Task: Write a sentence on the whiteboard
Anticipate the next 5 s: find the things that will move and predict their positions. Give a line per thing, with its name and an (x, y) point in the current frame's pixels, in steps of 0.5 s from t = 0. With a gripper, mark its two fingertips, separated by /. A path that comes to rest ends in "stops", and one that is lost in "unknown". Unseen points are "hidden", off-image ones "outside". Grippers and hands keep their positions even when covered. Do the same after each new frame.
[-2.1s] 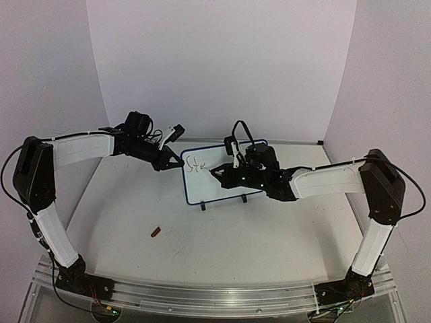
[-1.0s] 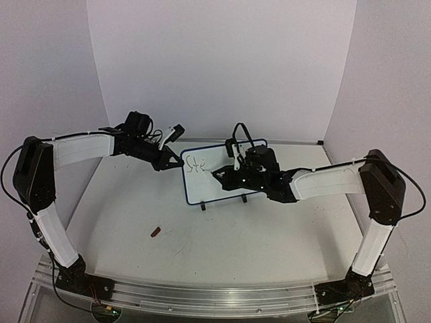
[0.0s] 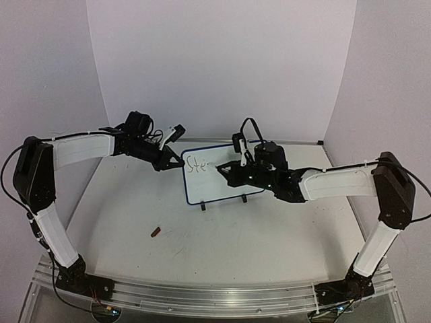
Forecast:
white marker pen: (220, 168) (219, 169) (218, 171) (219, 176) (220, 178) (221, 172) (218, 170) (216, 169) (217, 169) (219, 171) (220, 173)
right gripper: (216, 166)/(217, 169) (216, 167)/(217, 170) (216, 169)/(216, 173) (216, 174)/(217, 177) (216, 176)/(217, 179) (217, 170)/(218, 173) (214, 168)/(215, 171) (213, 167)/(214, 170) (213, 167)/(214, 170) (216, 169)/(217, 173) (217, 171)/(218, 175)

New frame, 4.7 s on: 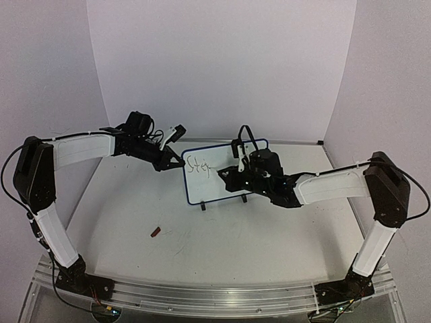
white marker pen: (220, 172) (219, 174) (222, 171) (227, 169) (237, 170) (237, 167) (236, 163) (238, 163) (238, 161) (237, 160) (237, 164)
right gripper: (218, 170)/(218, 174) (216, 172)/(217, 176) (219, 169)/(220, 172) (224, 166)/(224, 170) (234, 167)/(234, 171) (234, 164)/(235, 168) (233, 161)/(233, 165) (235, 161)/(236, 164) (236, 159)/(236, 162) (234, 158)/(235, 162) (233, 162)/(234, 165)

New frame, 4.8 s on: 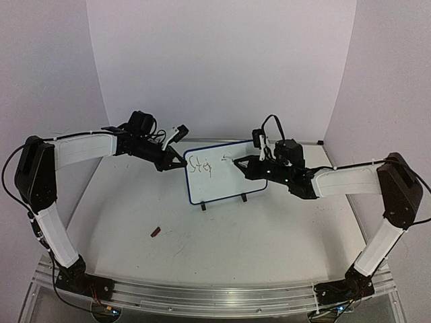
white marker pen: (236, 161) (237, 168) (240, 166) (242, 164) (242, 166) (241, 167) (242, 168) (244, 167) (244, 166) (243, 166) (246, 161)
right gripper: (233, 159)/(234, 163) (234, 166)/(234, 169) (237, 163)/(238, 167) (240, 161)/(240, 164) (240, 164)/(240, 167) (238, 165)/(239, 169) (239, 166)/(240, 169) (241, 165)/(242, 168) (241, 164)/(242, 168) (241, 164)/(241, 167) (243, 159)/(243, 162)

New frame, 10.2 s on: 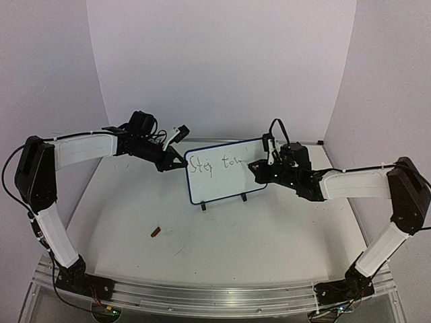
white marker pen: (251, 166) (251, 163) (251, 161) (257, 159) (260, 163) stops
right gripper: (248, 164)/(249, 167) (248, 161)/(249, 164) (248, 159)/(249, 162) (254, 157)/(255, 160) (257, 160)/(258, 163) stops

